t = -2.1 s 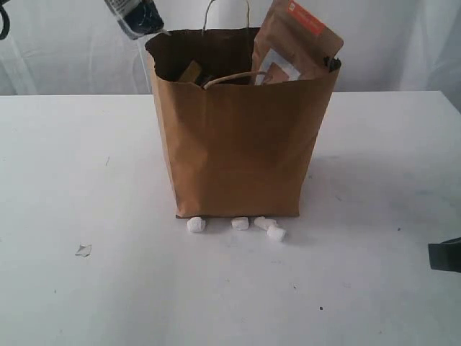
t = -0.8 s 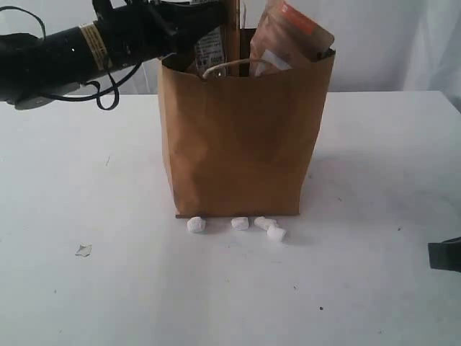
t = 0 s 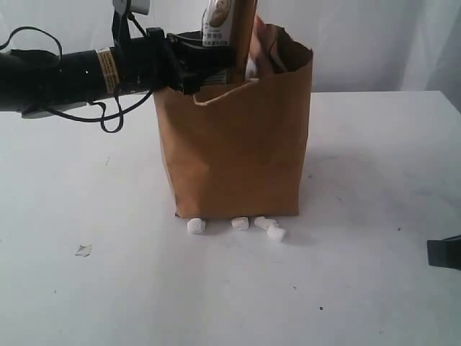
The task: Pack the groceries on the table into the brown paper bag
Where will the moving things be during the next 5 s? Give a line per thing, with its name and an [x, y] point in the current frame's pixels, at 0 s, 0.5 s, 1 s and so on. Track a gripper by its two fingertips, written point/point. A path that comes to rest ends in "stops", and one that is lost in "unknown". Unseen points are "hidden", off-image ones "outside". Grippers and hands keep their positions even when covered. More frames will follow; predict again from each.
long spaghetti packet: [227, 45] [240, 58] [257, 59] stops
brown pouch with orange label: [265, 61] [272, 61] [284, 59] stops
robot's left gripper: [226, 48]/[239, 52] [219, 42]/[244, 49] [217, 38]/[244, 43] [167, 7]/[185, 4] outside [12, 187]/[15, 186] outside outside outside stops
robot's right gripper: [444, 253]/[444, 253] [439, 251]/[439, 251] [439, 251]/[439, 251] [439, 251]/[439, 251] [439, 249]/[439, 249] [440, 216]/[440, 216] [408, 208]/[408, 208] [449, 151]/[450, 151] outside outside [340, 248]/[340, 248]

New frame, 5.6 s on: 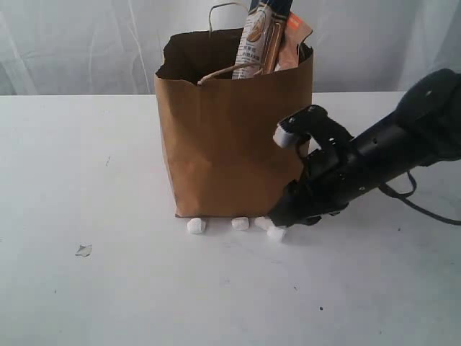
white marshmallow: [276, 233] [280, 225] [284, 217] [287, 209] [324, 23] [319, 4] hidden hidden hidden hidden hidden
robot's right gripper: [272, 221]/[288, 208] [268, 238]/[290, 218] [275, 242]/[284, 234] [294, 217]/[296, 215] outside outside [265, 19]/[277, 12] [245, 27]/outside [297, 20]/[303, 17] [346, 131]/[346, 130] [374, 156]/[374, 156]

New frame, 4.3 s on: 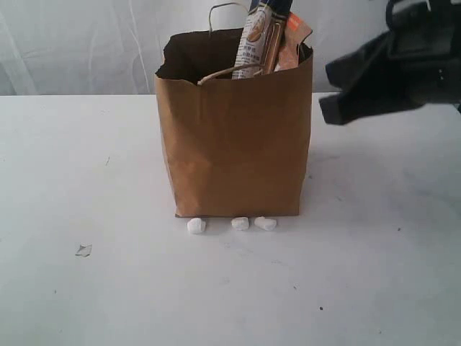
white marshmallow: [265, 223] [265, 223] [265, 223] [265, 223] [265, 223] [265, 223] [265, 223] [263, 224] [258, 227] [257, 229] hidden
robot's right gripper: [332, 71]/[332, 71] [362, 170]/[362, 170] [415, 134]/[415, 134] [420, 71]/[420, 71] [268, 204]/[268, 204] [279, 248]/[279, 248] [271, 201]/[281, 192] [251, 232]/[274, 212] [252, 230]/[263, 221] [254, 191]/[254, 190] [232, 230]/[251, 215]

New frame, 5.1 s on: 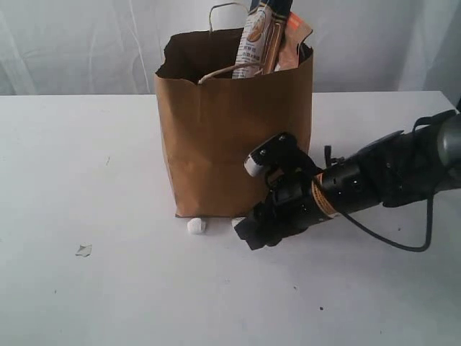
white marshmallow: hidden hidden [250, 230] [249, 234] [248, 231] [251, 223] [249, 222] [241, 216] [233, 215] [251, 199] [338, 75]
white marshmallow: [240, 223] [236, 223] [233, 223] [233, 223] [233, 223] [233, 223] [232, 223] [230, 223] stops
robot's right gripper: [235, 233]/[255, 217] [241, 240]/[256, 228] [247, 233]/[249, 232] [243, 225]/[243, 225] [237, 226]/[243, 223] [243, 233]/[262, 215] [244, 233]/[261, 217] [245, 224]/[247, 222] [228, 212]/[230, 211] [231, 230]/[233, 229] [377, 61]/[381, 61]

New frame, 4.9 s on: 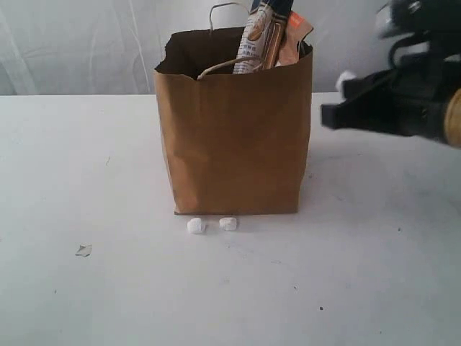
white marshmallow: [346, 83] [304, 41] [269, 8] hidden hidden hidden hidden hidden hidden hidden hidden
robot's right gripper: [341, 91]/[345, 90] outside outside [249, 22]/[277, 15] outside outside outside [276, 163]/[276, 163] [208, 241]/[221, 229] [205, 225]/[231, 203] [208, 232]/[230, 215]

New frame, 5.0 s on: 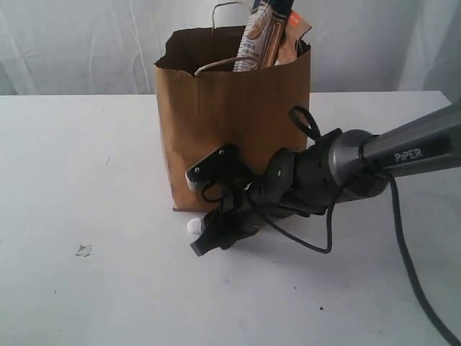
robot's right gripper: [208, 234]/[231, 217] [215, 240]/[219, 237] [221, 252]/[225, 249] [317, 186]/[321, 183] [386, 4]/[391, 2] [299, 10]/[303, 9] [252, 34]/[257, 31] [241, 41]/[267, 25] [274, 6]/outside [386, 129]/[391, 127] [238, 208]/[238, 208]

